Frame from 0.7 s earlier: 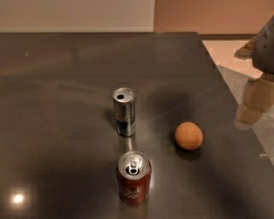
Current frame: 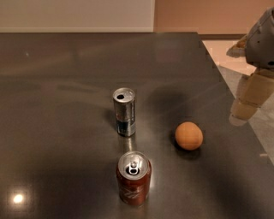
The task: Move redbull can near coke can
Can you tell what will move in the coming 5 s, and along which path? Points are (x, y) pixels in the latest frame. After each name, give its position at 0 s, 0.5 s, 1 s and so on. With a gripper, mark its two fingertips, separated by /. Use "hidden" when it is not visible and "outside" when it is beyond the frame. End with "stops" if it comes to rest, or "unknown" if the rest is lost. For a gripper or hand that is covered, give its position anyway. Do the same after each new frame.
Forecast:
redbull can: (125, 113) (125, 113) (125, 113) (125, 113) (125, 113) (125, 113) (125, 113) (126, 112) (129, 111) (134, 111) (136, 117)
robot gripper: (228, 53)/(235, 122) (197, 57)/(208, 123) (167, 60)/(180, 124) (145, 65)/(157, 128) (133, 67)/(143, 127) (127, 70)/(136, 128) (122, 81)/(129, 123) (120, 90)/(126, 115) (123, 89)/(131, 111) (127, 88)/(139, 109) (128, 95)/(143, 116)

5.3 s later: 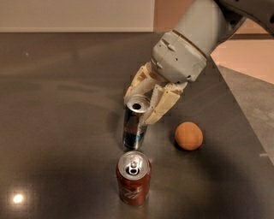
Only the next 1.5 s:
redbull can: (135, 122) (134, 130) (134, 136) (134, 138)
robot gripper: (125, 101)/(144, 123) (122, 109)/(144, 131) (121, 115)/(144, 136) (120, 119)/(144, 140)

